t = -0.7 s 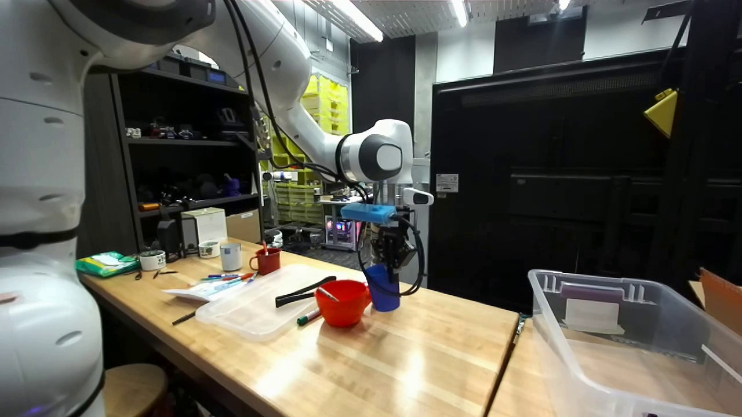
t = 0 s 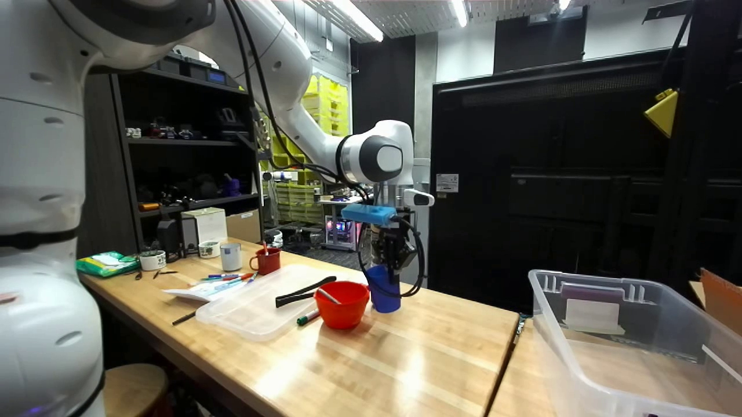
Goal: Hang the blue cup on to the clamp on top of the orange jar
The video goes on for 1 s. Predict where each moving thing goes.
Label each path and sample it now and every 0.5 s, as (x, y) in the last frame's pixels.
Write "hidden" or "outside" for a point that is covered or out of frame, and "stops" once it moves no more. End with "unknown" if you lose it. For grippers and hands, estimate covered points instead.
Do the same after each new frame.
blue plastic cup: (384, 288) (384, 290) (387, 304)

